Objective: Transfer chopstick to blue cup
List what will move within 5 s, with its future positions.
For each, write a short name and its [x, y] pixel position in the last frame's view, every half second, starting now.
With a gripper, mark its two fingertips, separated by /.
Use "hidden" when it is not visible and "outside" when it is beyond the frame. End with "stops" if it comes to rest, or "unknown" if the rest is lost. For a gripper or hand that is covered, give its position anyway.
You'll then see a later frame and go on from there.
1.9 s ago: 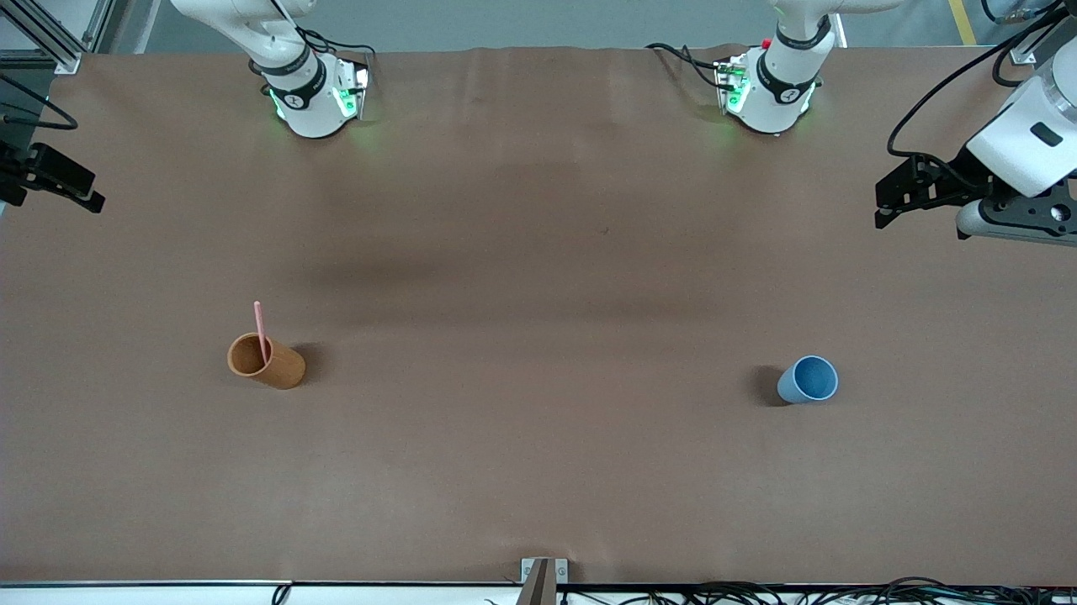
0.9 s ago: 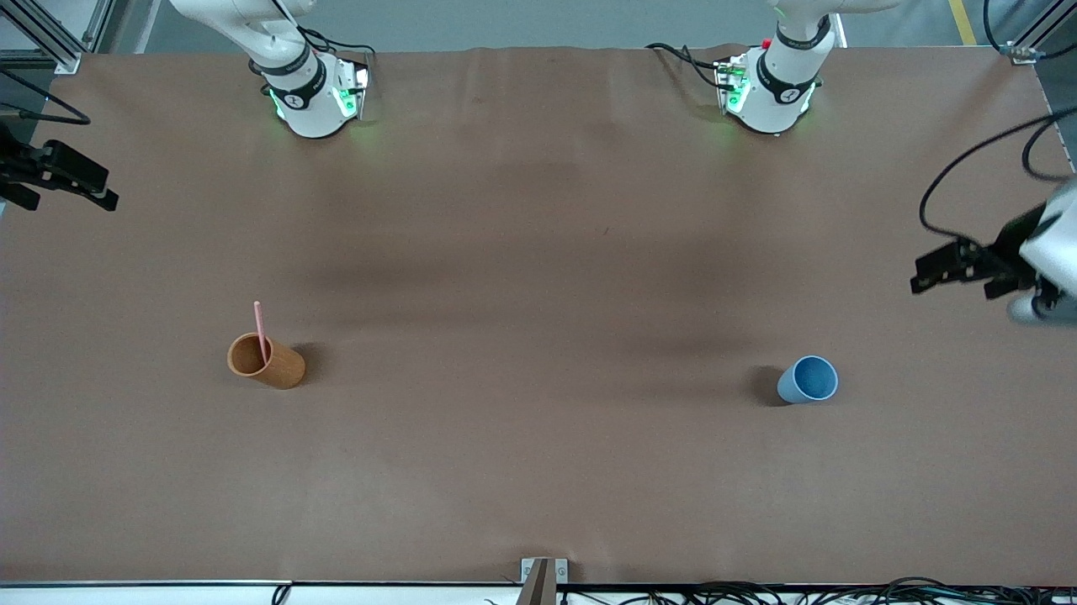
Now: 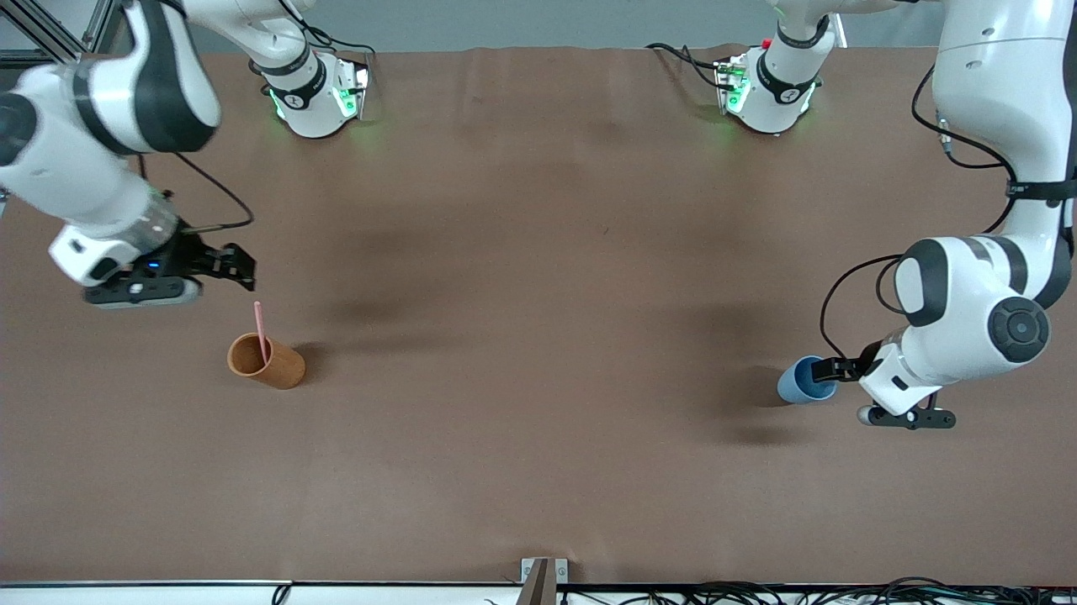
pink chopstick: [262, 338] [262, 338] [262, 338] [262, 338] [250, 332] [238, 326] [239, 316] [289, 293] [349, 273] [457, 270] [554, 267]
blue cup: [808, 380] [806, 379] [778, 373] [749, 366] [686, 350] [624, 334] [574, 321] stops
robot's left gripper: [815, 377]/[863, 380] [806, 383]/[846, 385] [820, 388]/[825, 388] [762, 365]/[765, 365] [638, 319]/[641, 319] [592, 313]/[595, 312] [588, 317]/[590, 316] [583, 318]/[589, 316] [585, 329]/[623, 316] [679, 314]/[735, 304] [857, 268]/[926, 275]
robot's right gripper: [198, 287]/[248, 283] [233, 294]/[267, 290] [244, 301]/[272, 297] [244, 307]/[261, 304] [241, 312]/[253, 310] [238, 308]/[242, 308] [184, 270]/[190, 269] [207, 256]/[213, 255] [315, 237]/[321, 238] [465, 232]/[470, 233] [540, 229]/[545, 231]

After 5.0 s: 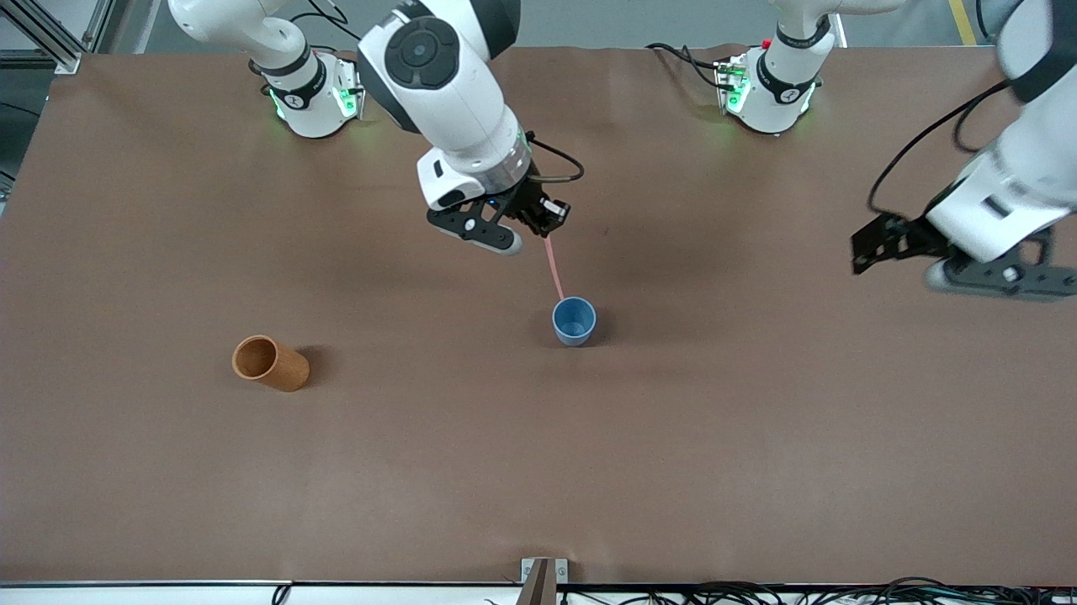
pink chopstick: [554, 267] [569, 273] stops
robot's left gripper: [856, 269]/[925, 276] [881, 218]/[957, 229] [872, 219]/[945, 230] stops
robot's right gripper: [540, 229]/[545, 231] [559, 235]/[564, 237] [562, 237]/[568, 239] [552, 244]/[566, 248] [463, 260]/[505, 273] [270, 284]/[324, 292] [141, 290]/[196, 295] [57, 261]/[126, 265] [21, 214]/[96, 219] [37, 199]/[110, 203] [22, 200]/[95, 205]

